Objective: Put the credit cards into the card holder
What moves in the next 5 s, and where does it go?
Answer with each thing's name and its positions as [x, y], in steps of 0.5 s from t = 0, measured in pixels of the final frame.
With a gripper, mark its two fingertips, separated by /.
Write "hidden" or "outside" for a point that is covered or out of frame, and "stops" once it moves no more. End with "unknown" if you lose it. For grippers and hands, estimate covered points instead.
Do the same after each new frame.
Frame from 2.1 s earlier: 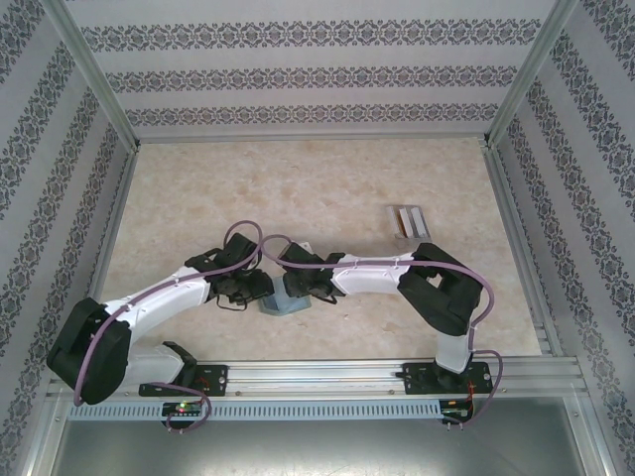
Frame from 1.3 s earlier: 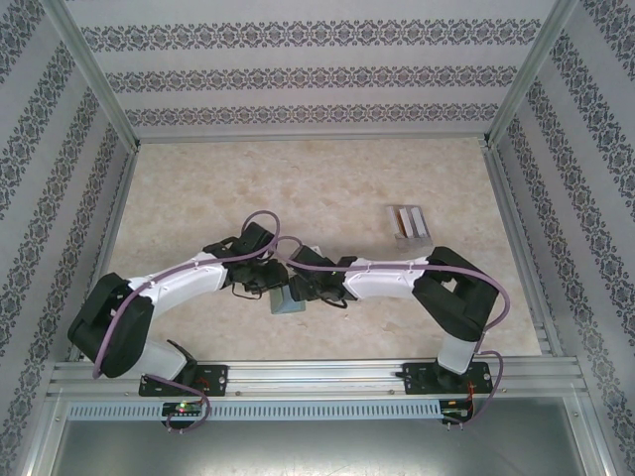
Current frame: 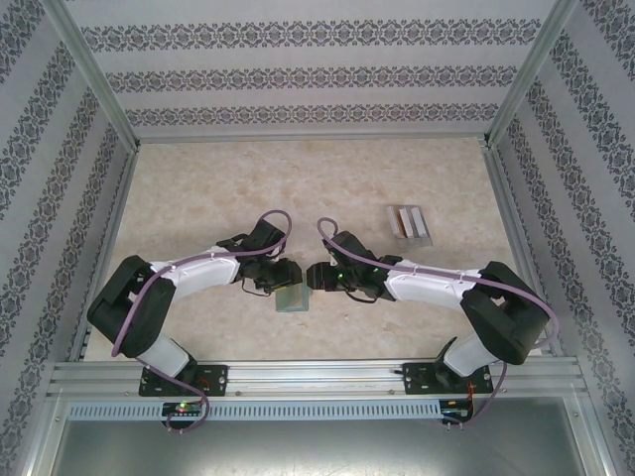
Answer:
green card holder: [292, 292] [290, 290] [288, 288] [291, 286] [296, 283] [297, 282] [297, 281] [297, 281] [297, 281] stops
robot's left gripper: [286, 286]/[299, 282] [282, 284]/[300, 279] [270, 269]/[286, 263] [253, 282]/[265, 278] [255, 290]/[268, 285] [267, 278]/[282, 273] [267, 279]/[283, 275] [270, 274]/[287, 271] [276, 272]/[284, 272] [284, 269]/[288, 270] [286, 260]/[290, 262]
robot's right gripper: [310, 278]/[323, 278] [306, 279]/[319, 280] [308, 284]/[323, 284] [294, 289]/[312, 285] [306, 279]/[322, 277] [311, 272]/[327, 270] [305, 272]/[314, 271] [313, 272]/[317, 273] [326, 273]/[337, 272] [310, 276]/[319, 268] [315, 270]/[316, 269]

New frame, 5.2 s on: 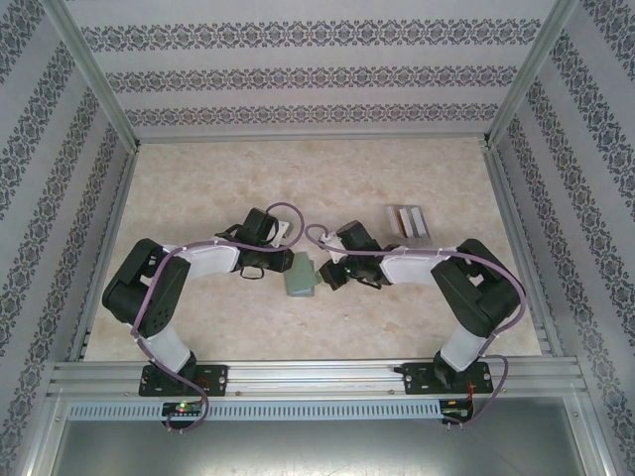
robot's left gripper: [286, 260]/[291, 262] [286, 260]/[293, 263] [287, 265]/[298, 268] [283, 271]/[294, 271] [286, 272]/[293, 271] stops
robot's right gripper: [322, 274]/[323, 273] [325, 279]/[326, 279] [308, 276]/[309, 275] [320, 262]/[333, 261] [311, 269]/[326, 273] [309, 273]/[322, 277] [309, 278]/[319, 280] [307, 263]/[318, 264] [304, 286]/[319, 284] [307, 278]/[319, 275] [306, 272]/[320, 270]

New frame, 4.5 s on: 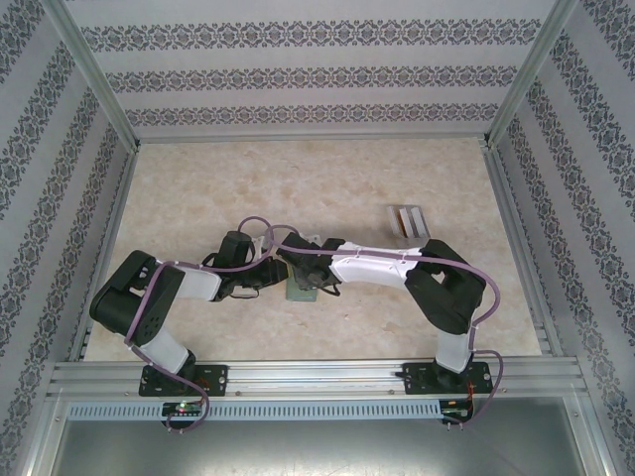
green card holder: [303, 281] [303, 281] [303, 281] [304, 278] [307, 273] [309, 269] stops
robot's right gripper: [307, 278]/[319, 275] [306, 272]/[320, 270] [310, 272]/[317, 272] [312, 264]/[313, 264] [299, 251]/[309, 249] [313, 254]/[324, 251] [307, 259]/[316, 257] [309, 260]/[314, 259] stops

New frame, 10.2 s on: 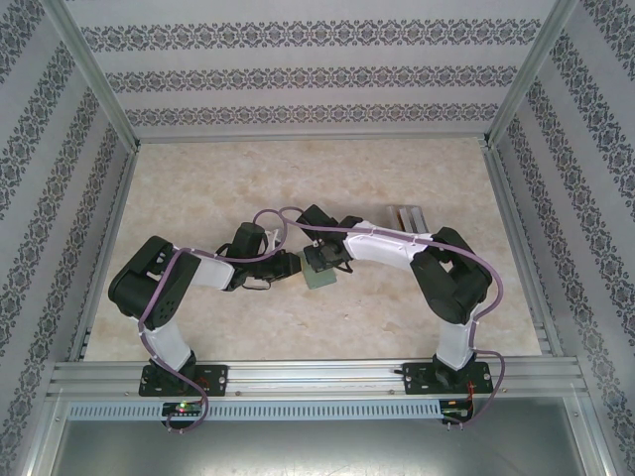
robot's right gripper: [318, 261]/[325, 259] [319, 260]/[324, 259] [318, 260]/[326, 258] [318, 261]/[326, 259] [319, 261]/[325, 259] [319, 261]/[321, 260] [317, 262]/[320, 261] [317, 263]/[319, 262] [315, 263]/[317, 263] [313, 265]/[315, 265] [317, 274]/[323, 273]

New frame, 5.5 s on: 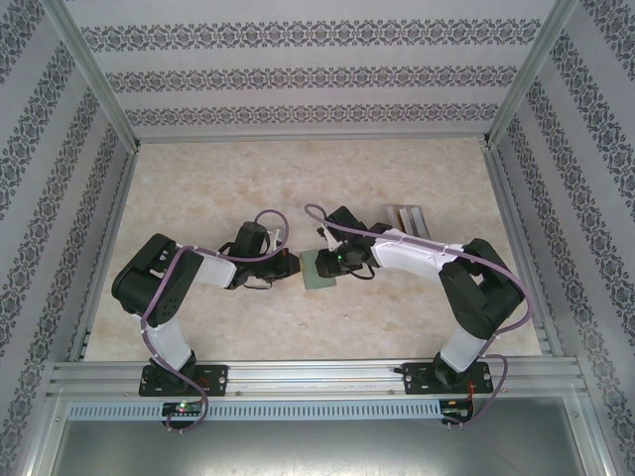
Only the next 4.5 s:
robot's left gripper: [302, 268]/[302, 268] [302, 268]/[303, 268] [300, 271]/[305, 269] [319, 250]/[326, 249] [314, 261]/[321, 261] [317, 262]/[321, 262] [320, 261]/[323, 261] [319, 261]/[327, 259] [321, 258]/[328, 256] [312, 260]/[322, 257]
robot's right gripper: [322, 270]/[328, 268] [322, 263]/[332, 261] [323, 261]/[331, 260] [352, 248]/[361, 250] [343, 255]/[350, 257] [335, 264]/[341, 266] [331, 263]/[334, 265] stops

